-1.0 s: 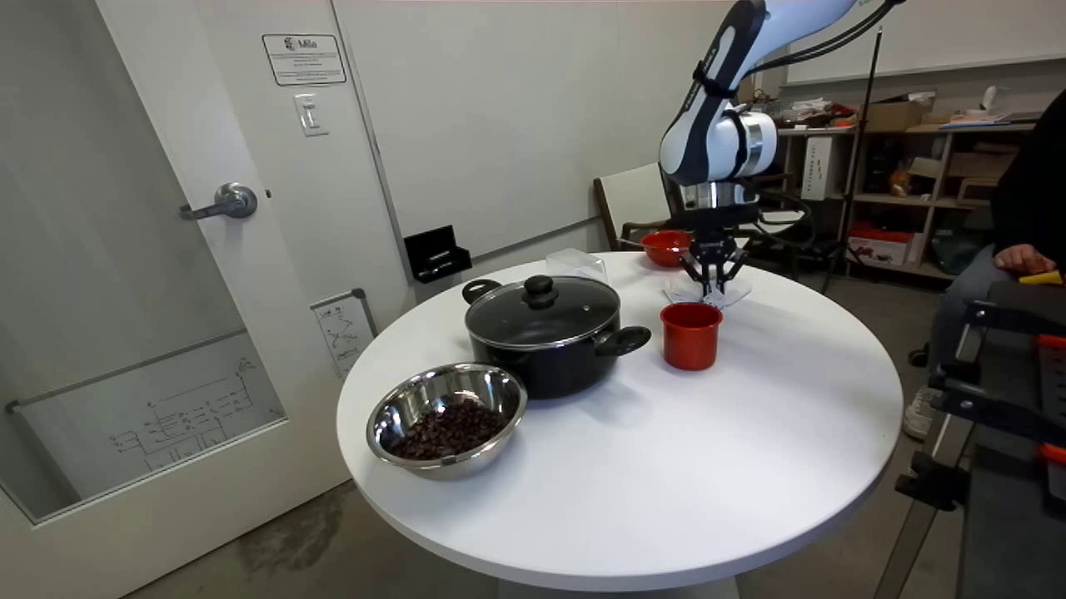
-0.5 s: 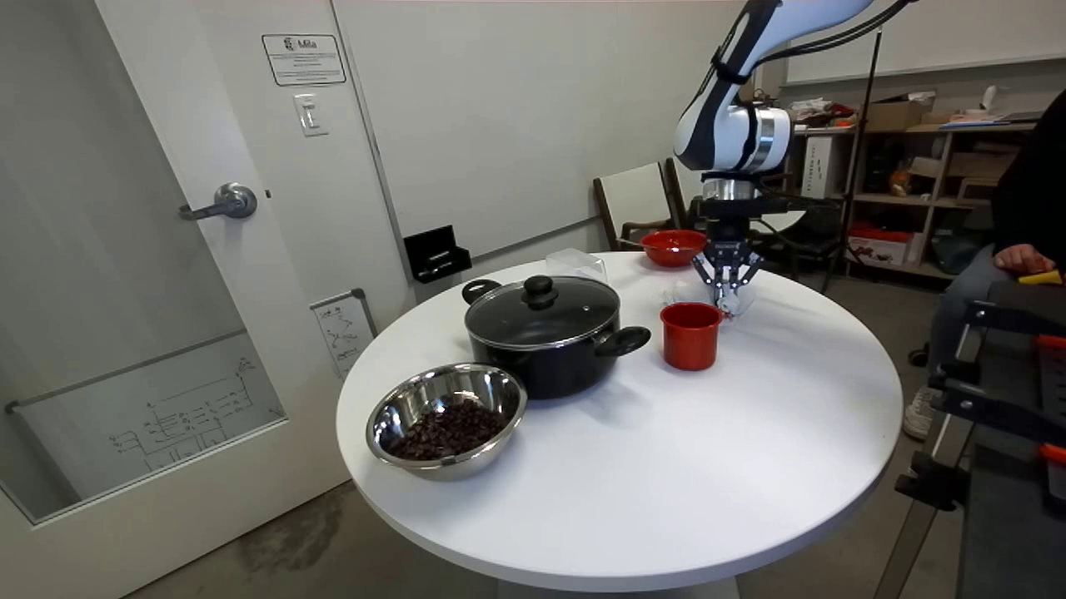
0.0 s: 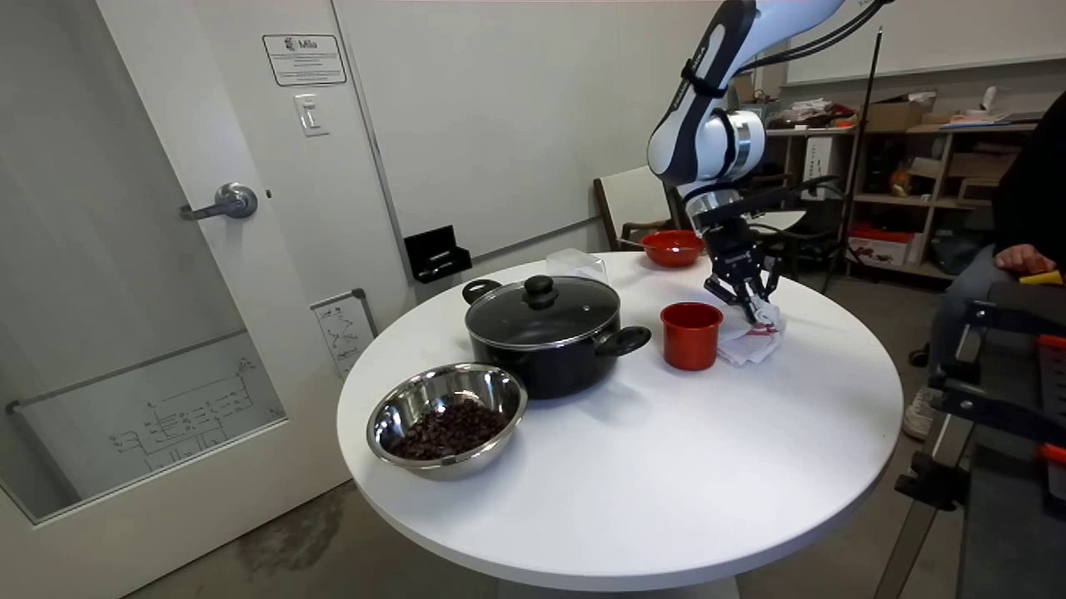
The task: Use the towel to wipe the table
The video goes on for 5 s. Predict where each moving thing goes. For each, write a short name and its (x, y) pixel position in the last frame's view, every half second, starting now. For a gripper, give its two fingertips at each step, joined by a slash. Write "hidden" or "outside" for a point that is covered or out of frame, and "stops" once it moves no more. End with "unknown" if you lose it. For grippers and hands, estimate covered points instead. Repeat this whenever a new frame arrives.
white towel with red stripes: (743, 331) (754, 331) (770, 312) (780, 296) (767, 289) (751, 283) (699, 291) (662, 297) (688, 290) (748, 283) (786, 287)
gripper: (772, 322)/(763, 325) (784, 334)/(776, 338) (795, 315)/(787, 319) (803, 300)/(796, 304) (807, 293)/(801, 296) (767, 290)/(761, 292) (707, 298)/(700, 299) (682, 305)/(675, 306) (709, 299)/(702, 300) (778, 287)/(770, 289) (808, 286)/(801, 288)

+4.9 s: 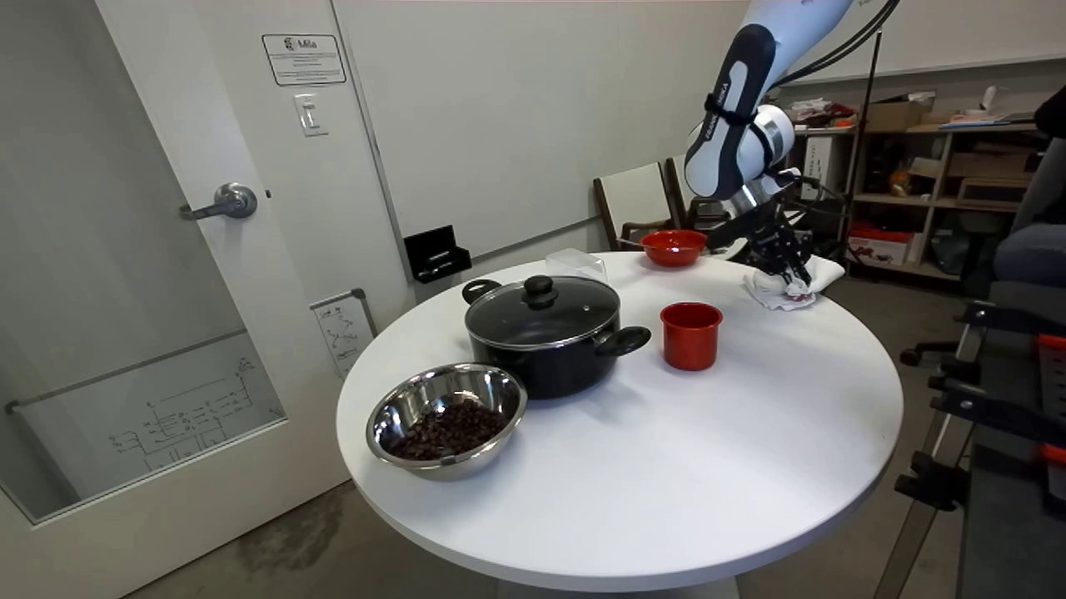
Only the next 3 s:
white towel with red stripes: (791, 285) (752, 303) (720, 299) (697, 296) stops
gripper: (809, 285)/(802, 287) (773, 306)/(766, 309) (742, 303)/(734, 305) (716, 300)/(708, 301) (714, 297)/(706, 298) (725, 291)/(705, 295) (746, 263)/(700, 269)

